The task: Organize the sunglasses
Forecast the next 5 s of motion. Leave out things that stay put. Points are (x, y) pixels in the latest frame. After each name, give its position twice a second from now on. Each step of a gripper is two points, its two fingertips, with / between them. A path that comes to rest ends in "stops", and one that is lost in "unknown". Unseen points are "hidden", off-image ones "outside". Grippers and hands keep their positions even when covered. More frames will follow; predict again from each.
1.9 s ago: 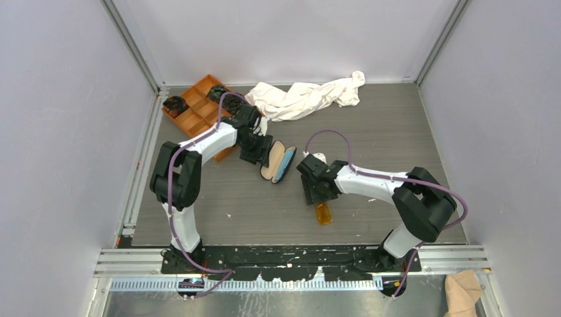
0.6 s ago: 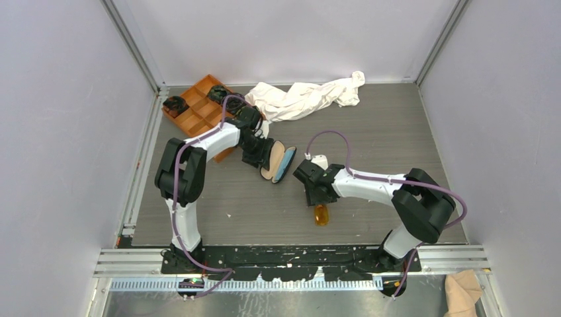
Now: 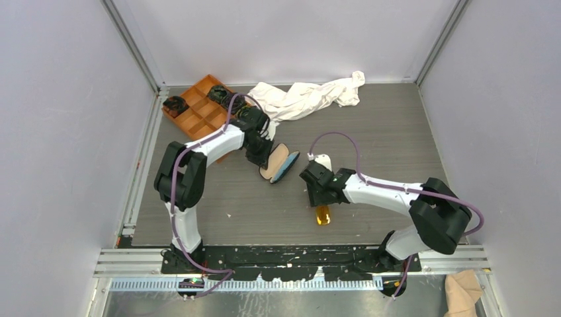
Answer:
black glasses case with tan and blue lining: (280, 163) (280, 169) (281, 175) (283, 176) (282, 175) (282, 175) (282, 175) (282, 175) (282, 175) (283, 174) (286, 172)
orange sunglasses: (322, 206) (324, 203) (327, 201) (329, 200) (331, 200) (332, 199) (331, 200) stops
robot's left gripper: (265, 167)/(266, 168) (261, 172)/(262, 173) (265, 173)/(266, 174) (267, 166)/(272, 177) (261, 150)/(274, 172) (226, 158)/(252, 160) (240, 193)/(258, 179) (252, 200)/(263, 182) (256, 194)/(266, 178) (261, 188)/(267, 181) (264, 183)/(272, 177)
robot's right gripper: (315, 201)/(327, 199) (313, 199)/(324, 194) (315, 194)/(326, 189) (320, 192)/(331, 187) (323, 191)/(334, 186) (323, 191)/(334, 186) (321, 193)/(332, 187) (319, 194)/(331, 188) stops

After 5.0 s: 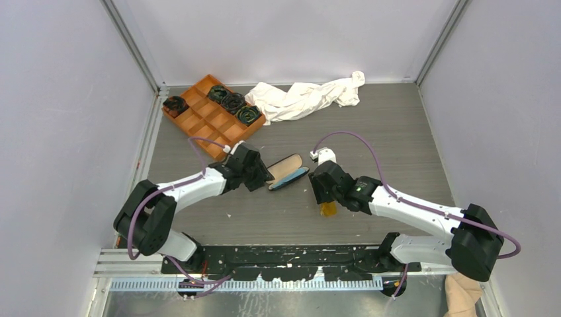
black glasses case with tan and blue lining: (286, 172) (286, 172) (286, 172) (287, 173) (294, 178) (300, 186) (297, 192) stops
orange sunglasses: (326, 201) (326, 201) (326, 201) (326, 201) (322, 197) (318, 193) (315, 193) (305, 193) (299, 193) stops
robot's left gripper: (264, 183)/(272, 177) (261, 189)/(268, 182) (266, 193)/(270, 185) (272, 189)/(274, 184) (271, 189)/(272, 188) (280, 188)/(281, 188) (275, 190)/(276, 190) stops
robot's right gripper: (316, 193)/(327, 188) (316, 193)/(327, 188) (316, 194)/(327, 189) (316, 193)/(328, 189) (314, 193)/(326, 187) (308, 189)/(316, 178) (308, 197)/(311, 185) (295, 198)/(298, 186) (291, 199)/(293, 188) stops

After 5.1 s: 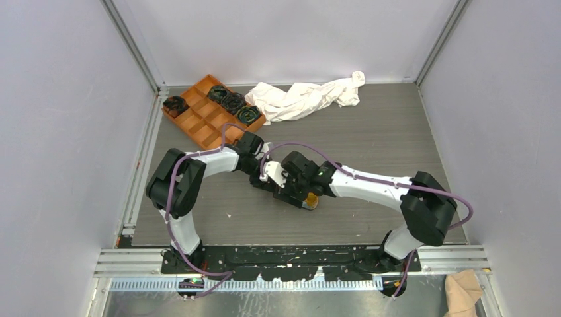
robot's left gripper: (275, 191)/(276, 191) (274, 192)/(275, 192) (273, 191)/(274, 191) (274, 190)/(275, 190) (274, 189)/(275, 189) (274, 187)/(275, 187) (266, 183)/(278, 182) (256, 180)/(269, 178) (265, 185)/(279, 178) (267, 192)/(269, 191) (271, 192)/(272, 192)
robot's right gripper: (289, 201)/(294, 185) (296, 181)/(312, 164) (300, 186)/(312, 171) (298, 189)/(304, 180) (298, 188)/(302, 183) stops

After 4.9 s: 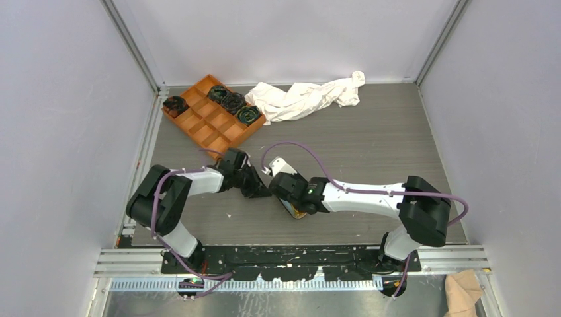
black glasses case with tan and blue lining: (293, 199) (285, 200) (280, 199) hidden hidden hidden (290, 200) (290, 200) (292, 200) (289, 207) (287, 211)
robot's left gripper: (270, 194)/(271, 193) (275, 192)/(275, 191) (277, 191)/(277, 191) (280, 191)/(280, 191) (283, 191)/(283, 191) (283, 191)/(284, 190) (272, 182)/(276, 181) (258, 194)/(260, 193) (268, 198)/(269, 198) (280, 190)/(282, 189) (266, 169)/(269, 169)
robot's right gripper: (300, 188)/(302, 186) (299, 189)/(301, 186) (297, 189)/(299, 187) (295, 194)/(298, 190) (277, 201)/(284, 194) (274, 192)/(289, 181) (307, 192)/(325, 188) (326, 190)/(333, 190) (318, 196)/(319, 196) (319, 192)/(321, 192) (335, 163)/(359, 166)

